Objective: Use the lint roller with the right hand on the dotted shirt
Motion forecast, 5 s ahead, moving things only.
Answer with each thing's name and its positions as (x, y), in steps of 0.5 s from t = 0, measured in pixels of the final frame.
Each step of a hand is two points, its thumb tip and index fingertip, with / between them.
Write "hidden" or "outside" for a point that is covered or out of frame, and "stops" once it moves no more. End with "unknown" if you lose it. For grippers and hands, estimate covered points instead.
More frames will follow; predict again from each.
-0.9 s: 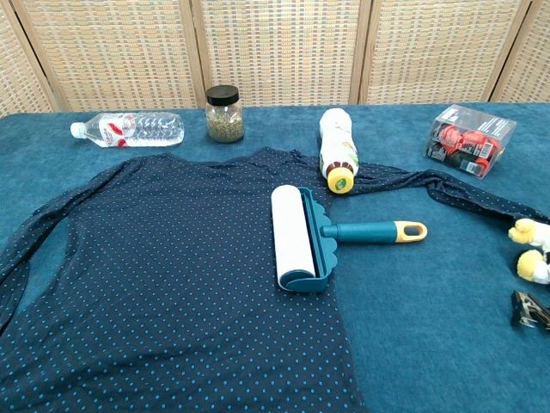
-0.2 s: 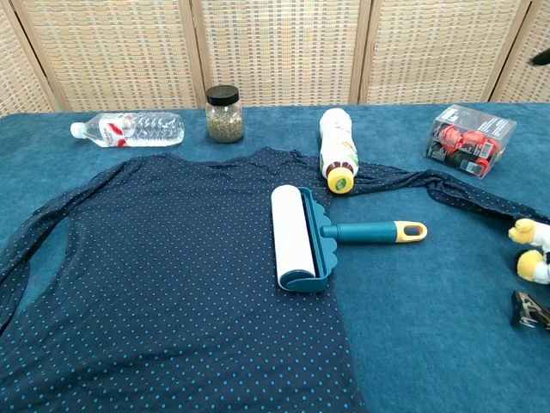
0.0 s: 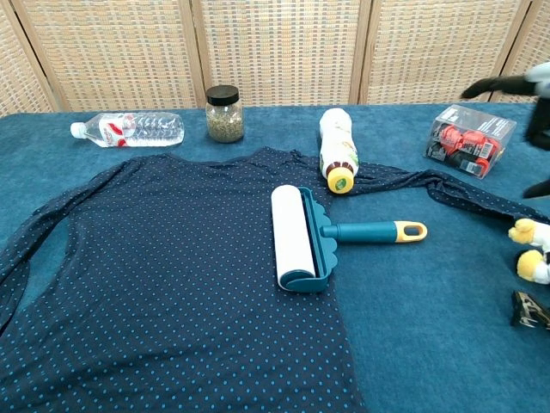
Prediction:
teal lint roller with white roll: (321, 236) (321, 236) (321, 236) (321, 236) (320, 235) (286, 207) (238, 212) (211, 238) (259, 231) (313, 214) (245, 236)
five-fingered robot hand: (523, 194)/(462, 96) (376, 240)/(340, 184) (379, 246)/(353, 210) (371, 250)/(356, 221) (369, 246)/(357, 221) (342, 205)/(328, 181) (294, 196)/(278, 172) (268, 215)/(251, 190) (313, 208)/(296, 184) (365, 193)/(348, 172) (298, 218)/(282, 195)

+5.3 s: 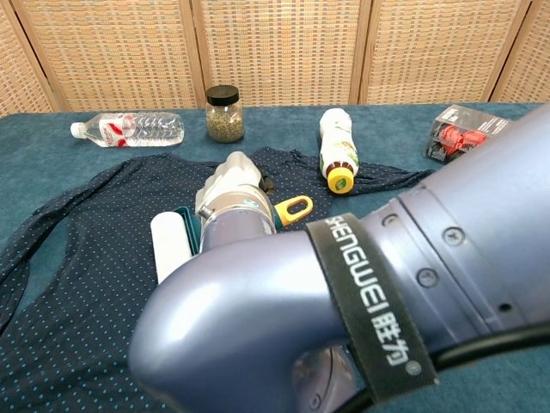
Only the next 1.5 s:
teal lint roller with white roll: (205, 250) (269, 233) (317, 222) (312, 229)
five-fingered robot hand: (258, 233)/(242, 209) (322, 218)/(306, 194) (372, 209)/(347, 175) (380, 211)/(327, 135)

